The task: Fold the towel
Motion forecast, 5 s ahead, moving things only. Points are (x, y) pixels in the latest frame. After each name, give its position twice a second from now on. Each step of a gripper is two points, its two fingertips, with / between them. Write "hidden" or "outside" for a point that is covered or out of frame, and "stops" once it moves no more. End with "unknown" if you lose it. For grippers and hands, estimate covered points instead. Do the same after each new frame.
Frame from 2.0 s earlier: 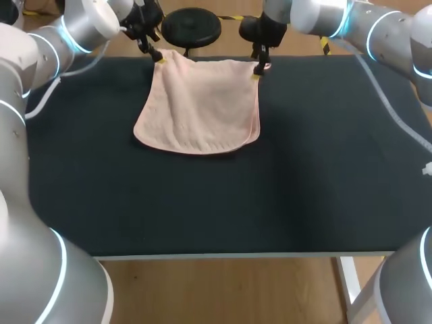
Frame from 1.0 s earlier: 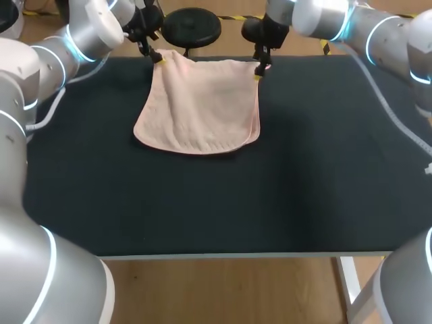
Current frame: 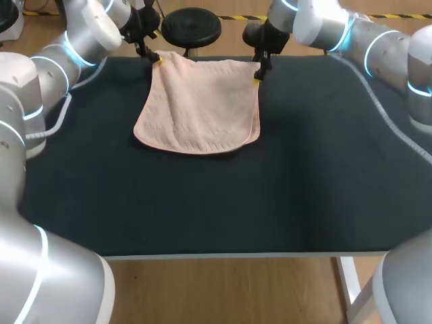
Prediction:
pink towel: (201, 107) (201, 107) (201, 107) (201, 107) (201, 106) (200, 106) (200, 105) (200, 105) (199, 110) (198, 117) (197, 121)
robot's left gripper: (158, 38)/(163, 60) (158, 41)/(163, 63) (160, 47)/(162, 59) (162, 53)/(162, 54) (163, 54)/(163, 54) (159, 57)/(159, 57) (153, 58)/(153, 58) (143, 68)/(143, 68) (141, 80)/(141, 80) (133, 94)/(133, 94) (133, 106)/(133, 106)
robot's right gripper: (253, 84)/(254, 65) (252, 85)/(252, 66) (251, 76)/(251, 71) (250, 72)/(250, 72) (248, 72)/(248, 71) (246, 74)/(246, 73) (245, 69)/(245, 69) (248, 73)/(248, 73) (248, 77)/(248, 77) (256, 103)/(256, 103) (258, 120)/(258, 120)

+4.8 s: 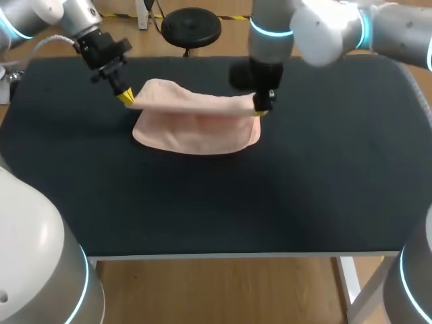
robot's left gripper: (132, 103)/(132, 103) (133, 113)/(133, 113) (133, 120)/(133, 120) (136, 99)/(132, 106) (137, 83)/(129, 97) (137, 83)/(129, 99) (140, 71)/(137, 87) (119, 58)/(116, 77) (104, 54)/(102, 77) stops
robot's right gripper: (257, 117)/(257, 117) (259, 127)/(259, 127) (259, 134)/(259, 133) (255, 132)/(249, 118) (257, 133)/(249, 110) (257, 133)/(249, 110) (266, 121)/(258, 98) (266, 111)/(258, 88) (262, 108)/(255, 87) (259, 101)/(260, 83) (252, 119)/(264, 103)

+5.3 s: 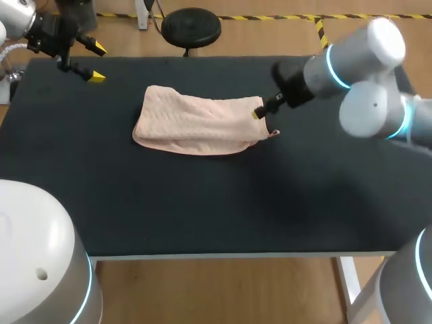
robot's right gripper: (252, 117)/(270, 105) (249, 112)/(265, 97) (252, 109)/(267, 92) (252, 99)/(271, 89) (254, 96)/(274, 100) (257, 104)/(277, 114) (253, 111)/(269, 123) (249, 112)/(264, 125) (242, 111)/(257, 123) (238, 111)/(254, 123) (244, 113)/(260, 124)

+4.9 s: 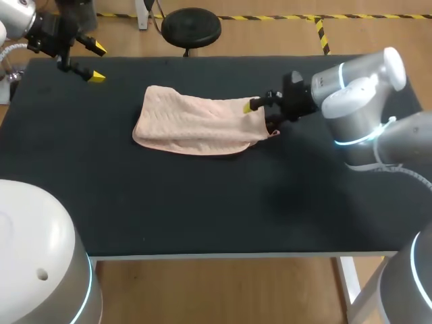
pink towel: (199, 123) (199, 123) (199, 123) (199, 123) (198, 123) (196, 122) (193, 122) (185, 120) (176, 119) (172, 119) (168, 119)
robot's right gripper: (243, 112)/(260, 123) (241, 113)/(257, 125) (241, 112)/(256, 124) (235, 111)/(249, 123) (238, 115)/(248, 122) (240, 115)/(241, 115) (225, 102)/(226, 103) (204, 96)/(206, 96) (182, 94)/(183, 94) (166, 96)/(168, 96) (154, 97)/(155, 97)

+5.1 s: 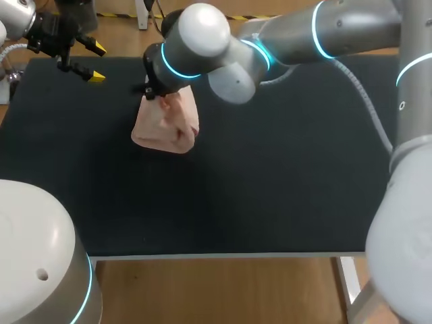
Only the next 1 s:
robot's right gripper: (150, 99)/(152, 98) (133, 102)/(154, 98) (126, 100)/(153, 96)

